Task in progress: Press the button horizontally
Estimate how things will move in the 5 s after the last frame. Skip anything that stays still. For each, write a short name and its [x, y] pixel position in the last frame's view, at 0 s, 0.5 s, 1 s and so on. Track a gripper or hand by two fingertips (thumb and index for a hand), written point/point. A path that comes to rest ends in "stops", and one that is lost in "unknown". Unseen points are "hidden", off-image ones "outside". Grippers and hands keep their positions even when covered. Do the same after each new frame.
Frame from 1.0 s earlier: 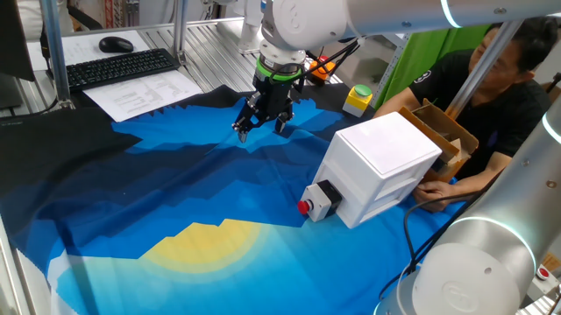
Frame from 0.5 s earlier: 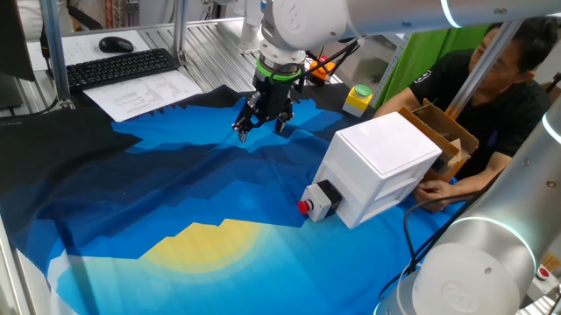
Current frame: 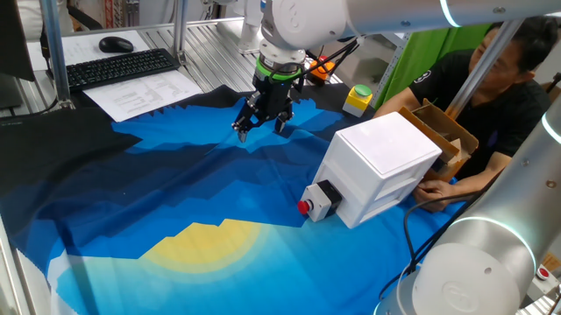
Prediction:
red push button box: [320, 200] [320, 200] [320, 200] [320, 200] [320, 200] [320, 200] [319, 201] [317, 202] [313, 204] [307, 206] [304, 206]
white plastic drawer unit: [375, 167] [375, 167] [375, 167] [375, 167] [375, 167] [375, 167] [374, 168] [373, 169] [368, 171] [362, 173] [358, 174]
human hand on the right: [419, 186]/[414, 190] [419, 186]/[414, 190] [419, 185]/[414, 189] [422, 180]/[415, 185] [424, 178]/[415, 183] [424, 177]/[415, 182] [422, 177]/[413, 182] [420, 177]/[411, 182] [416, 179]/[408, 184] [411, 180]/[403, 185] [408, 181]/[400, 186]
gripper: [241, 139]/[275, 129] [242, 140]/[274, 133] [250, 143]/[264, 143] [258, 153]/[259, 153] [269, 181]/[269, 181] [267, 193]/[267, 193] [268, 205]/[268, 205] [270, 206]/[270, 206] [269, 206]/[269, 206] [276, 211]/[276, 211] [282, 216]/[282, 216]

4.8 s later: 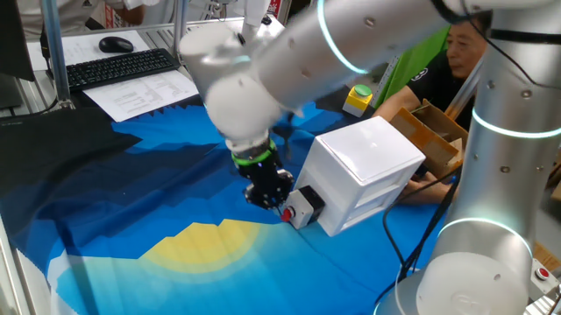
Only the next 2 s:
gripper: [280, 213]/[280, 213] [283, 217]/[283, 217] [284, 214]/[284, 214] [272, 207]/[272, 207] [257, 181]/[257, 181]

